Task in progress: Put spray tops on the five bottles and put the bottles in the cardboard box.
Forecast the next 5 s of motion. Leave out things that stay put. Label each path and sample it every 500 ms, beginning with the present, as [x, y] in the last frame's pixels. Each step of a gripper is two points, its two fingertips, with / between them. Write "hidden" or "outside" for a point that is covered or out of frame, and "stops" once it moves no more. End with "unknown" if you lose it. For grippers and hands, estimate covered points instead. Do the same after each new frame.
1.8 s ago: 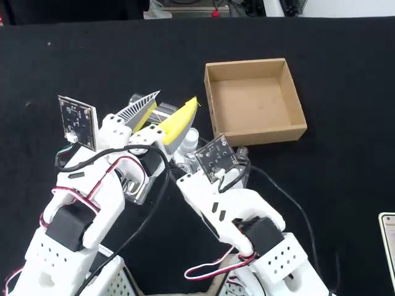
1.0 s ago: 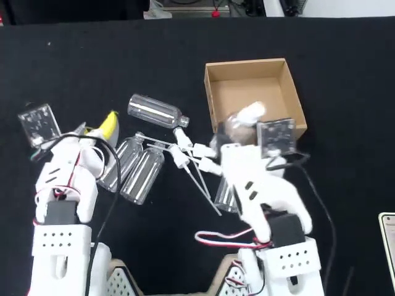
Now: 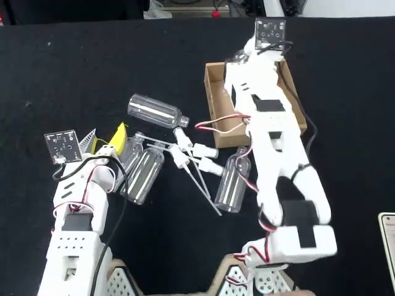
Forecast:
clear bottle with spray top: [242, 60] [241, 62] [231, 69] [227, 69] [224, 70] stops
right gripper: [228, 59]/[259, 54] [228, 57]/[258, 54] [218, 64]/[248, 60] [213, 67]/[243, 62] [208, 71]/[238, 64] [204, 73]/[233, 66] [203, 76]/[240, 69] [208, 77]/[250, 70] [212, 79]/[255, 71] [214, 83]/[258, 74] [219, 96]/[263, 88]

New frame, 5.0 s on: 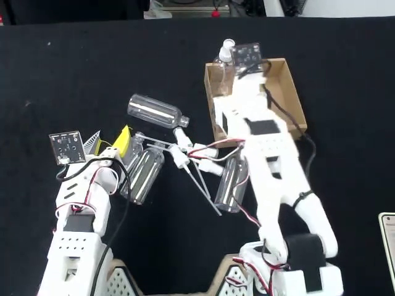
clear uncapped bottle: [233, 181] [233, 181] [233, 181] [231, 183] [230, 189] [255, 177] [286, 157] hidden [348, 129] [343, 137] [345, 142]
white spray top with tube: [191, 174] [191, 174] [191, 174] [189, 175] [186, 178] stops
white spray top with tube: [196, 161] [196, 161] [196, 161] [191, 160] [187, 160] stops
right gripper: [219, 96]/[263, 88] [227, 141]/[263, 137] [220, 158]/[256, 153] [216, 170]/[249, 166] [216, 178]/[246, 175] [242, 164]/[272, 163] [287, 136]/[317, 139] [337, 112]/[368, 121] [332, 115]/[364, 125] [331, 122]/[364, 130] [334, 126]/[369, 135]

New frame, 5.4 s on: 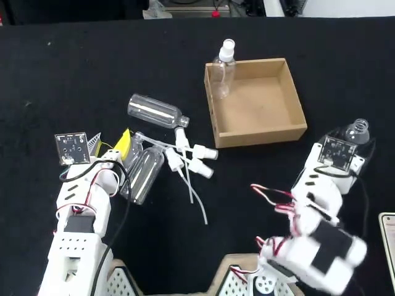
clear uncapped bottle: [348, 146] hidden hidden hidden [315, 213] [314, 210] [313, 206] [313, 202] [314, 199] hidden hidden
right gripper: [337, 128]/[374, 139] [326, 154]/[361, 165] [315, 179]/[348, 190] [312, 184]/[345, 196] [309, 189]/[342, 201] [306, 191]/[338, 204] [305, 191]/[334, 204] [304, 191]/[331, 204] [316, 180]/[342, 193] [346, 149]/[373, 163] [347, 139]/[375, 153]

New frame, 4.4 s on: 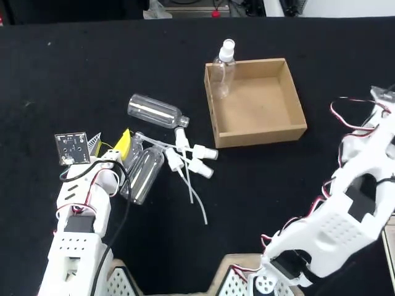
right gripper: [346, 151]/[373, 165] [346, 141]/[375, 155] [347, 131]/[377, 145] [343, 134]/[373, 147] [338, 139]/[370, 155] [336, 144]/[377, 169] [338, 145]/[390, 174] [338, 147]/[391, 174] [338, 145]/[392, 166] [342, 139]/[391, 160] [336, 142]/[384, 160]

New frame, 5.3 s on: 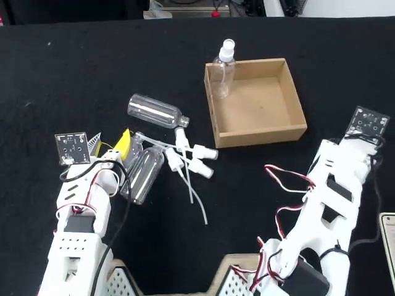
right gripper: [333, 139]/[380, 158] [338, 132]/[376, 151] [335, 135]/[374, 153] [333, 139]/[372, 156] [330, 143]/[370, 160] [330, 142]/[367, 158] [332, 143]/[365, 157] [328, 150]/[360, 162] [321, 158]/[353, 171] [327, 154]/[368, 173] [328, 153]/[369, 172]

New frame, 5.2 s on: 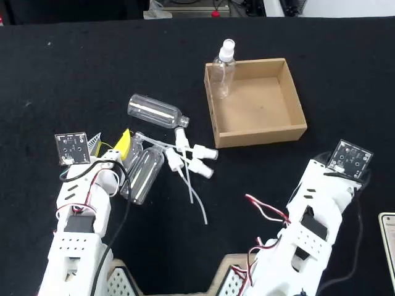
right gripper: [328, 152]/[370, 171] [329, 152]/[370, 170] [328, 151]/[370, 168] [329, 149]/[371, 167] [331, 147]/[373, 165] [327, 151]/[369, 169] [331, 147]/[373, 165] [330, 147]/[372, 165] [329, 148]/[370, 166] [324, 155]/[361, 171] [327, 149]/[367, 166]

